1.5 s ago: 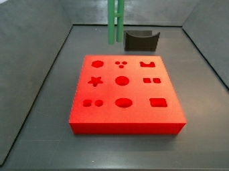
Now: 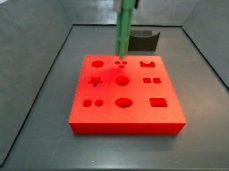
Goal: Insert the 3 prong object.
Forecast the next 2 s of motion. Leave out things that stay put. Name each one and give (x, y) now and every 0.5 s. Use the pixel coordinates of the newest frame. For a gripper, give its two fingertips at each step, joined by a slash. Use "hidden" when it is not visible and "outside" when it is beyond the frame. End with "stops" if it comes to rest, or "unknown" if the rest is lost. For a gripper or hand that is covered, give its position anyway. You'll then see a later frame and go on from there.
green three-prong peg: (124, 27) (124, 29) (124, 31) (124, 33) (124, 37)
robot gripper: (118, 13)/(136, 8) (118, 16)/(136, 12) (118, 20)/(136, 16) (118, 23)/(135, 19) (117, 28)/(134, 24)

